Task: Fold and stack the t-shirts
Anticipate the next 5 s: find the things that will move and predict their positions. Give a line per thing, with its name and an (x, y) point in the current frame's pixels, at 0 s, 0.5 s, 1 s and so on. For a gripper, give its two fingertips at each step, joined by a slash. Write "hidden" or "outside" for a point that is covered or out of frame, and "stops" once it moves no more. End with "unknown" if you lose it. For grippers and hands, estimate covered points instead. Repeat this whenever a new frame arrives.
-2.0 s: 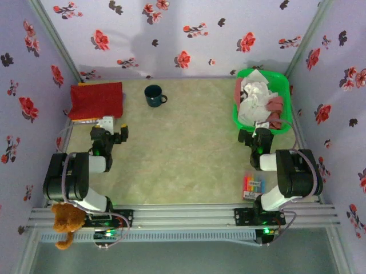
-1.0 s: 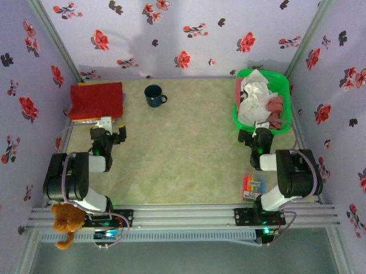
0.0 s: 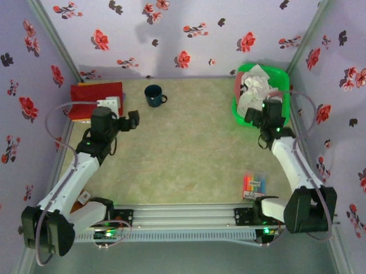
white t-shirt: (254, 93) (254, 93) (254, 93) (254, 93) (254, 93) (255, 93) (256, 90) (255, 80) (244, 85) (225, 111) (207, 137)
robot's left gripper: (113, 112)/(134, 110) (159, 114)/(179, 116) (175, 123)/(194, 124) (180, 123)/(199, 125) (188, 119)/(206, 120) (190, 118)/(208, 119) (189, 116)/(206, 115) (178, 103)/(196, 103) (145, 102)/(163, 98) (131, 131)/(149, 126) (148, 153)/(163, 153)
robot's right gripper: (253, 112)/(274, 118) (249, 96)/(265, 102) (249, 91)/(259, 95) (246, 88)/(253, 92) (247, 91)/(247, 91) (247, 87)/(247, 87) (248, 78)/(248, 78) (250, 53)/(250, 53) (239, 24)/(240, 24) (187, 97)/(187, 97) (182, 108)/(193, 109)

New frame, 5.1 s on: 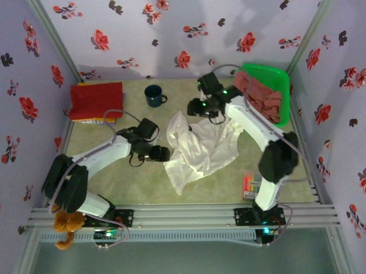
white t-shirt: (203, 143) (203, 143) (203, 142) (201, 143) (190, 142) (174, 139) (167, 141) (175, 151) (178, 155) stops
robot's left gripper: (154, 157)/(168, 157) (171, 160)/(172, 160) (169, 157)/(170, 157) (166, 157)/(167, 157) (141, 121)/(142, 121) (79, 82)/(80, 82) (113, 144)/(114, 144) (123, 165)/(124, 165) (121, 165)/(122, 164) stops
robot's right gripper: (190, 111)/(202, 112) (202, 154)/(213, 156) (197, 155)/(203, 157) (201, 154)/(201, 154) (222, 107)/(222, 107) (255, 73)/(255, 73) (227, 149)/(238, 153) (182, 134)/(194, 136) (159, 146)/(168, 144) (144, 161)/(153, 158) (149, 160)/(154, 159)

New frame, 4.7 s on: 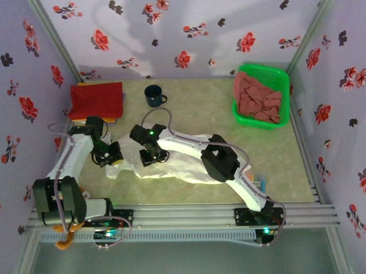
white t-shirt: (178, 155) (178, 155) (180, 154) (186, 153) (187, 153) (189, 152) (187, 149) (179, 132) (170, 115) (169, 106) (168, 108)
robot's left gripper: (120, 160)/(121, 160) (121, 162)/(122, 162) (138, 148)/(139, 148) (158, 157)/(159, 157) (178, 135)/(188, 136) (167, 166)/(176, 170) (176, 169)/(179, 170) (148, 129)/(149, 129) (84, 71)/(85, 71) (67, 35)/(68, 35) (59, 38)/(60, 38)
robot's right gripper: (146, 163)/(155, 160) (156, 157)/(156, 157) (198, 125)/(199, 125) (244, 137)/(245, 137) (244, 139)/(244, 139) (238, 140)/(239, 140) (238, 140)/(238, 140) (233, 129)/(233, 129) (235, 85)/(235, 85) (250, 58)/(251, 58) (275, 66)/(276, 66)

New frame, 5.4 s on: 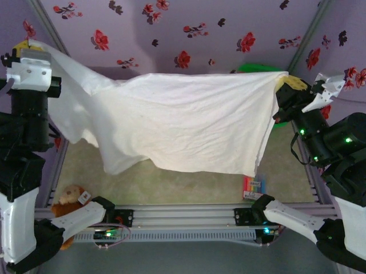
white t-shirt: (166, 117) (154, 120) (162, 124) (175, 133) (181, 138) (176, 133) (159, 124) (166, 137) (171, 149) (174, 159) (174, 155)
robot's left gripper: (26, 43)/(28, 43) (8, 55)/(10, 55) (33, 44)/(35, 44) (98, 63)/(99, 63) (113, 100)/(113, 100) (75, 77)/(76, 77) (18, 77)/(19, 77) (12, 74)/(13, 74) (102, 84)/(103, 84) (121, 99)/(121, 100) (122, 89)/(123, 89)
robot's right gripper: (283, 75)/(284, 75) (280, 81)/(281, 81) (288, 83)/(288, 83) (252, 80)/(252, 80) (238, 98)/(238, 98) (255, 91)/(256, 91) (285, 85)/(286, 84) (296, 106)/(296, 105) (244, 104)/(244, 104) (224, 109)/(224, 109) (223, 100)/(223, 100)

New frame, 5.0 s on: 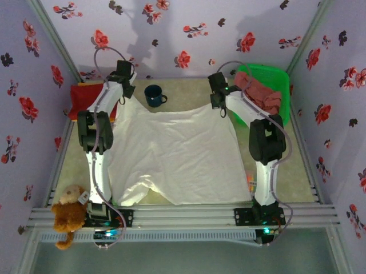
white t-shirt: (174, 155) (174, 151) (174, 151) (174, 151) (174, 151) (174, 151) (174, 151) (174, 150) (173, 148) (171, 143) (170, 141)
robot's left gripper: (122, 89)/(123, 89) (110, 82)/(127, 88) (112, 134)/(131, 136) (124, 162)/(143, 163) (126, 173)/(145, 174) (125, 186)/(144, 187) (138, 195)/(151, 195) (139, 197)/(140, 197) (133, 188)/(134, 188) (132, 167)/(133, 167) (129, 162)/(130, 162)
robot's right gripper: (223, 100)/(223, 100) (220, 94)/(233, 92) (232, 142)/(244, 144) (234, 183)/(241, 185) (232, 189)/(236, 191) (232, 191)/(232, 191) (231, 188)/(232, 188) (234, 189)/(234, 189) (230, 175)/(230, 175) (229, 159)/(229, 159) (223, 147)/(232, 147)

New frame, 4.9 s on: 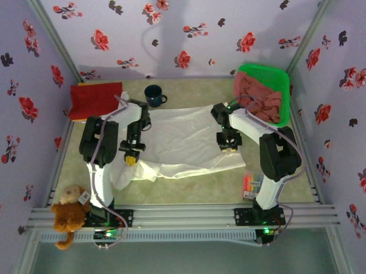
robot's left gripper: (131, 165)/(132, 165) (123, 161)/(128, 162) (118, 156)/(129, 157) (105, 150)/(115, 143) (111, 157)/(116, 151) (109, 160)/(116, 154) (105, 152)/(114, 147) (116, 164)/(126, 162) (119, 176)/(131, 177) (123, 173)/(129, 175) (119, 169)/(120, 169)
robot's right gripper: (225, 149)/(230, 149) (222, 148)/(234, 150) (225, 154)/(236, 158) (225, 150)/(235, 155) (221, 157)/(231, 163) (224, 157)/(234, 163) (227, 157)/(238, 162) (226, 158)/(237, 163) (225, 158)/(235, 163) (227, 159)/(238, 163) (232, 159)/(242, 164)

